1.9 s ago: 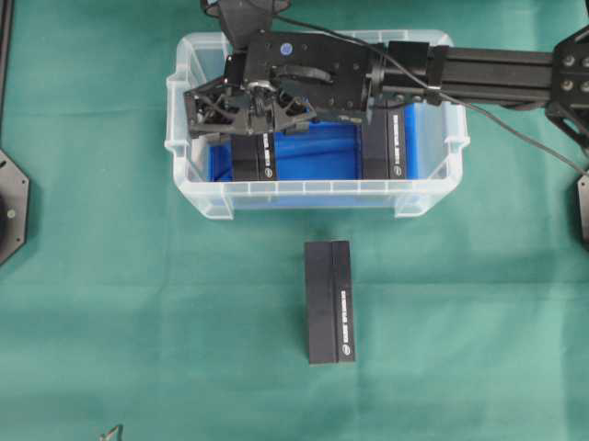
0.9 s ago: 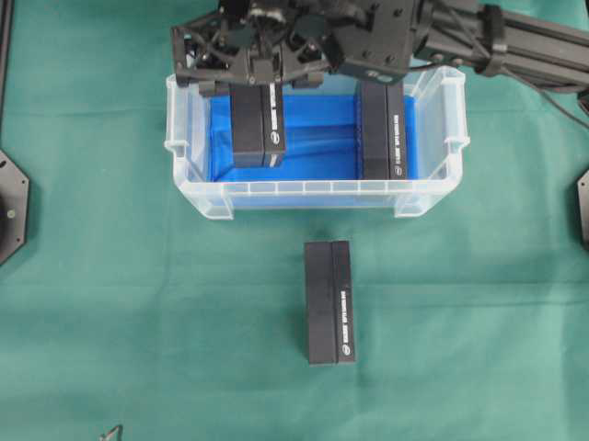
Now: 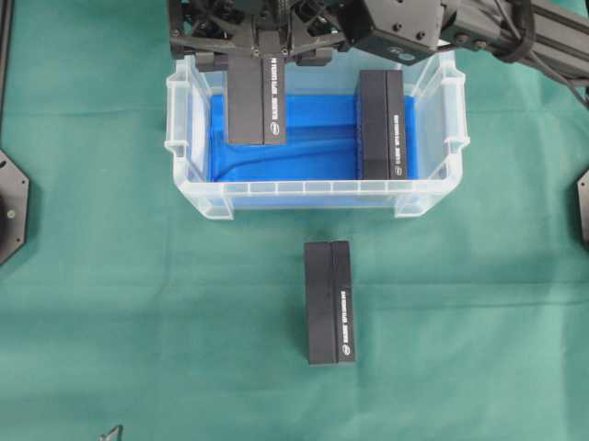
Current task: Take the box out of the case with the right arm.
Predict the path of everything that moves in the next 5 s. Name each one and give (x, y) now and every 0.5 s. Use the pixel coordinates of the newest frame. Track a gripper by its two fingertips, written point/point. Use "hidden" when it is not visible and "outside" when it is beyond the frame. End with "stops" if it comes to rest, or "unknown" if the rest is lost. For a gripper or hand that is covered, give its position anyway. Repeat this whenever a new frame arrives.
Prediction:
black RealSense box: (255, 79) (255, 79) (255, 86) (255, 92) (255, 99) (257, 174) (258, 249) (258, 300) (250, 318) (250, 319) (245, 312)
robot's right gripper: (222, 49)/(281, 53) (222, 50)/(282, 54) (222, 50)/(282, 54) (222, 51)/(281, 55) (219, 67)/(280, 70) (211, 189)/(274, 189) (219, 271)/(282, 269) (220, 275)/(280, 272) (217, 301)/(269, 300) (223, 307)/(271, 308) (219, 305)/(272, 306)

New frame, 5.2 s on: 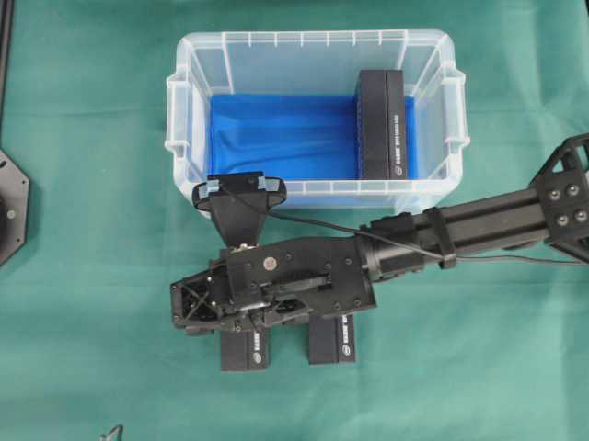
robot's right gripper: (212, 305)/(277, 306) (212, 293)/(277, 295) (210, 258)/(281, 259) (252, 255)/(324, 252) (401, 248)/(478, 246) (521, 231)/outside (512, 172)/(583, 168) (507, 83)/(575, 80) (505, 82)/(573, 80) (456, 85)/(523, 83) (354, 87)/(421, 80)

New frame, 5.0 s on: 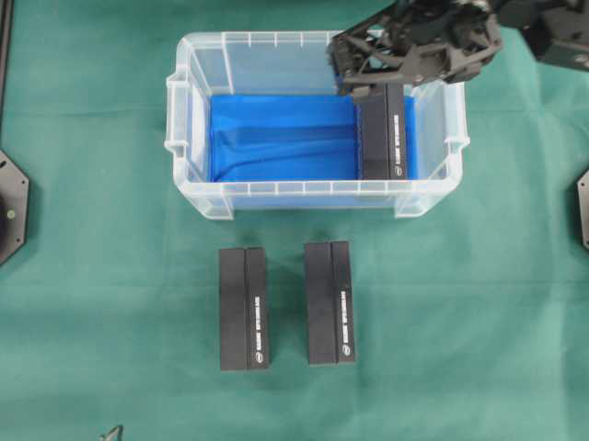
robot's right gripper: (356, 87)/(422, 81) (358, 89)/(425, 81) (358, 88)/(424, 82) (358, 88)/(424, 81) (358, 88)/(425, 82) (359, 88)/(425, 82) (362, 93)/(428, 88) (357, 112)/(421, 107) (350, 123)/(411, 120) (346, 128)/(406, 125) (355, 126)/(399, 125)

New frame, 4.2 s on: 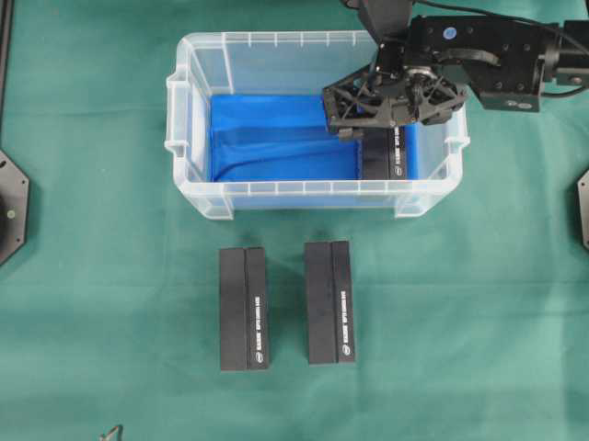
black RealSense box: (381, 126) (383, 124) (385, 123) (387, 121) (398, 104) (409, 87) (409, 87) (409, 87) (409, 87) (409, 88) (409, 100)
robot's right gripper: (347, 127)/(407, 123) (353, 126)/(399, 125) (355, 125)/(399, 125) (364, 104)/(412, 104) (378, 66)/(433, 66) (385, 57)/(442, 57) (385, 57)/(442, 58) stops

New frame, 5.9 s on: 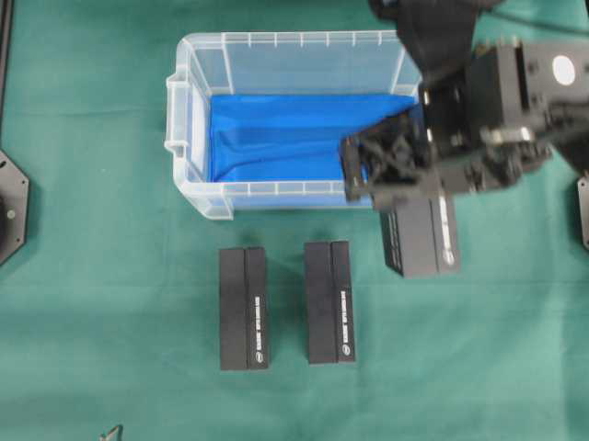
black RealSense box: (416, 203) (423, 247) (430, 290) (431, 317) (422, 316) (414, 311) (407, 312) (414, 305) stops
robot's right gripper: (390, 180)/(450, 176) (412, 286)/(474, 283) (411, 300)/(473, 296) (405, 301)/(462, 298) (404, 303)/(453, 301) (399, 295)/(445, 297) (390, 298)/(436, 301) (391, 295)/(455, 298) (387, 296)/(451, 300) (407, 283)/(481, 286) (421, 264)/(502, 268)

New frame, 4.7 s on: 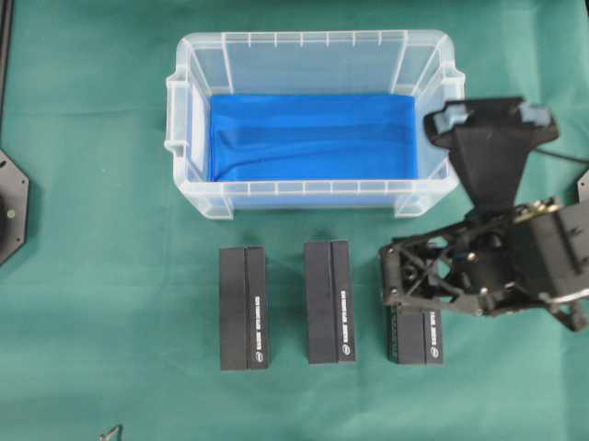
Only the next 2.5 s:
robot's right gripper: (414, 272)/(493, 277) (422, 261)/(503, 266) (489, 248)/(568, 253) (555, 238)/outside (553, 220)/outside (556, 116)/outside

